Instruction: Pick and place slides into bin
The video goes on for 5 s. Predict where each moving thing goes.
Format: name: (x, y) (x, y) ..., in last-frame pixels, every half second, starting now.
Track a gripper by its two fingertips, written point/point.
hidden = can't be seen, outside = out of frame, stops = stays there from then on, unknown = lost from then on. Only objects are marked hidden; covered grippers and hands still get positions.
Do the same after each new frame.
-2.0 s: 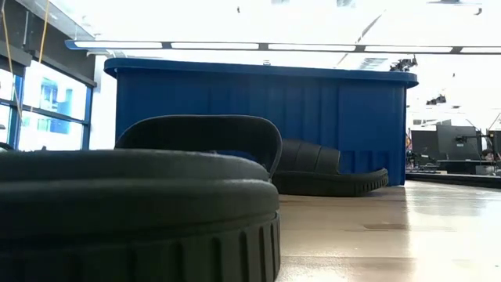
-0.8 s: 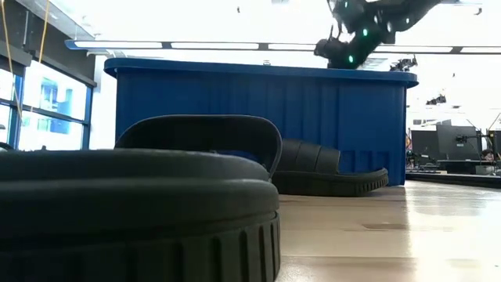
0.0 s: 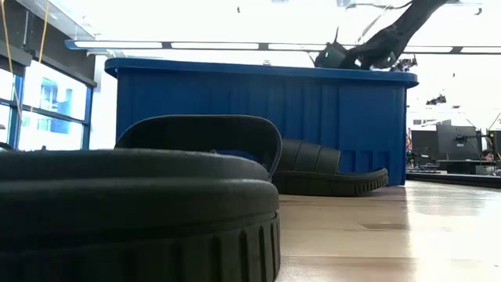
black slide sandal: (141, 207) (141, 207) (141, 207) (141, 207) (141, 207) (148, 203) hidden hidden (222, 3) (221, 10) (224, 37)
black slide sandal: (293, 173) (293, 173) (293, 173) (293, 173) (293, 173) (293, 173) (293, 173) (293, 173) (293, 173) (293, 173) (266, 173)
left gripper: outside outside outside outside (238, 93)/(250, 13) (210, 141)/(216, 114) outside outside outside outside (233, 52)/(240, 42)
right gripper: (308, 97)/(327, 109) (327, 25)/(340, 31) (346, 1)/(346, 5) outside outside outside outside outside (374, 26)/(377, 48) (344, 84)/(355, 113) (292, 117)/(301, 142)

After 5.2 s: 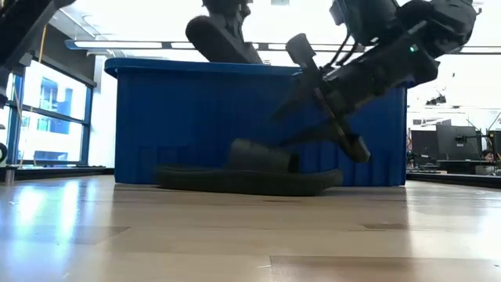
black slide sandal: (249, 172) (249, 172) (249, 172) (249, 172) (249, 172) (240, 173) (208, 101) (206, 39) (229, 14) hidden hidden
left gripper: (233, 52)/(240, 42) (225, 96)/(233, 92) (227, 110)/(238, 105) (221, 103)/(241, 98) (223, 89)/(240, 84) (233, 64)/(241, 58) (224, 47)/(230, 41) outside outside outside outside
right gripper: (270, 120)/(277, 145) (267, 110)/(283, 133) (264, 102)/(278, 126) (286, 126)/(304, 148) (287, 143)/(306, 163) (263, 150)/(276, 165) (218, 75)/(223, 86) (207, 16)/(211, 23) (226, 3)/(232, 7) (265, 67)/(272, 73) (260, 92)/(275, 96)

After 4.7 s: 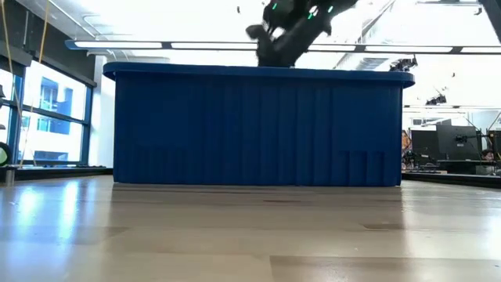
left gripper: outside outside outside outside outside outside (121, 6)/(117, 0) (126, 15)/(123, 7) (133, 28)/(129, 18) (136, 40)/(134, 30) (140, 51)/(137, 42)
right gripper: (264, 91)/(271, 95) (257, 92)/(277, 97) outside outside outside (395, 0)/(385, 2) (396, 2)/(386, 14) (400, 2)/(389, 18) (405, 0)/(392, 13) (411, 0)/(397, 8) (413, 2)/(396, 20)

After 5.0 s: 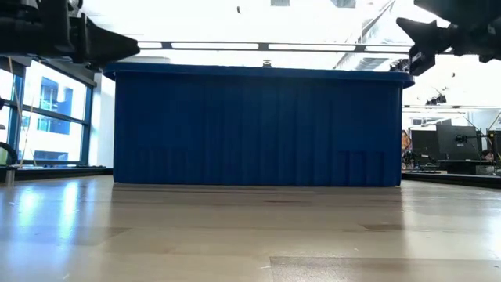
right gripper: (413, 2)/(396, 20) (424, 9)/(402, 28) (436, 16)/(411, 35) (441, 34)/(416, 52) (439, 64)/(415, 83) (445, 69)/(416, 92) stops

